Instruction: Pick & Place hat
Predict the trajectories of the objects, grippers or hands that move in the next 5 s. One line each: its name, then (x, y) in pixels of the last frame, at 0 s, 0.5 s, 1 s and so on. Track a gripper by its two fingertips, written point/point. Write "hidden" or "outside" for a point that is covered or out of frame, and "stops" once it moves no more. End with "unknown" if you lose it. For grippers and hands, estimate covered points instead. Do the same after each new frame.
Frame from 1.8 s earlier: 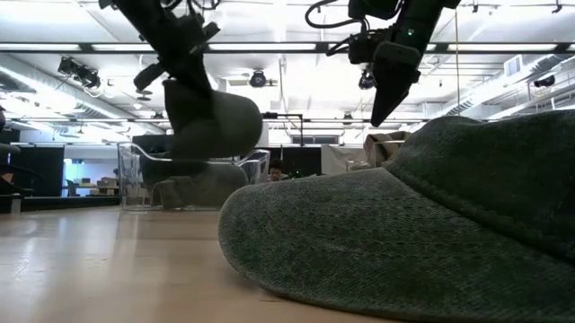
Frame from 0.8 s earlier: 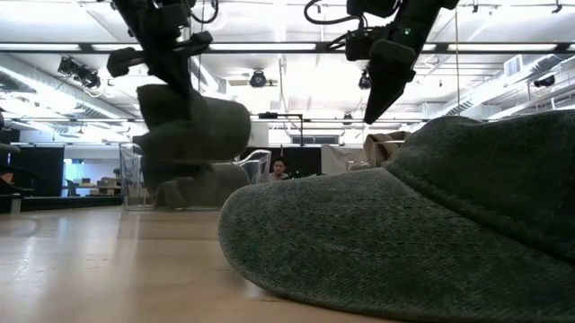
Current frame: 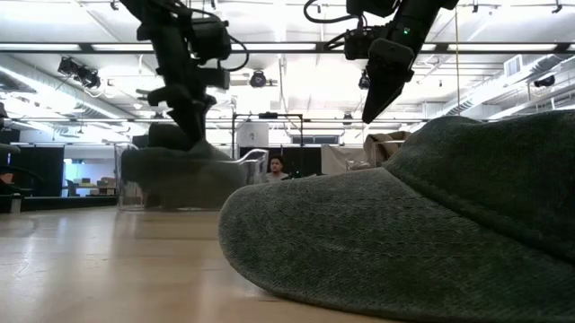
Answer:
dark green cap: (431, 220) (431, 220) (431, 220) (431, 220) (433, 223) (434, 226) (413, 174) (297, 105) (261, 93) (259, 104) (232, 103)
robot's left gripper: (204, 144)/(202, 144) (208, 135)/(200, 137) (207, 112)/(203, 115) (252, 74)/(241, 65) (255, 62)/(244, 50) (251, 58)/(240, 43) (243, 49)/(234, 27) (252, 53)/(253, 40) (258, 64)/(263, 63) (243, 95)/(245, 102) (245, 96)/(245, 97)
robot's right gripper: (364, 119)/(366, 122) (365, 119)/(366, 122) (365, 119)/(366, 122) (388, 97)/(379, 103) (431, 60)/(395, 81) (478, 185)/(431, 193) (394, 158)/(391, 159) (297, 80)/(298, 81) (281, 78)/(281, 78) (280, 74)/(281, 74) (290, 89)/(292, 90)

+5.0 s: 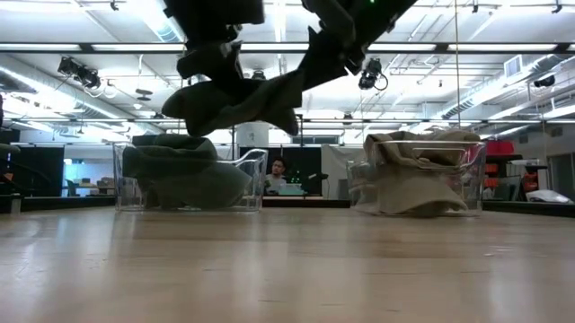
dark green cap: (184, 171) (184, 172) (184, 173) (184, 174) (201, 178) (220, 181) (229, 181) stops
dark green cap: (232, 103) (213, 113) (193, 123) (174, 133) (202, 147) (221, 154) (232, 155) (231, 156) (230, 157) (228, 157) (219, 119)
clear plastic bin: (190, 179) (190, 179) (190, 179) (190, 179) (203, 179) (223, 179) (232, 179) stops
robot's left gripper: (245, 96)/(245, 97) (210, 77)/(210, 77) (184, 72)/(183, 72) (199, 118)/(198, 118) (220, 128)/(219, 129) (235, 152)/(233, 154) (241, 135)/(235, 143) (240, 101)/(242, 100) (216, 142)/(216, 143) (206, 164)/(206, 164) (199, 60)/(199, 60)
robot's right gripper: (290, 89)/(292, 90) (298, 99)/(304, 101) (299, 100)/(305, 102) (300, 101)/(305, 103) (299, 101)/(305, 103) (300, 102)/(305, 103) (300, 102)/(306, 104) (302, 104)/(308, 106) (303, 105)/(309, 106) (304, 105)/(309, 107) (358, 16)/(359, 26)

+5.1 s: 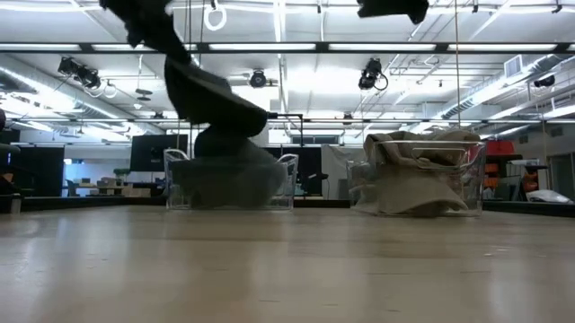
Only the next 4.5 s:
dark green cap: (217, 109) (220, 144) (220, 151) stops
robot's left gripper: (191, 61)/(191, 61) (202, 134)/(203, 134) (207, 99)/(213, 99) (174, 37)/(178, 30) (172, 72)/(170, 63) (158, 87)/(154, 79) (158, 93)/(153, 85) stops
robot's right gripper: (359, 4)/(360, 16) (351, 10)/(350, 24) (352, 11)/(351, 25) outside/(364, 7) (411, 22)/(406, 38) (447, 44)/(438, 59) (450, 61)/(442, 74) (453, 97)/(445, 107) stops

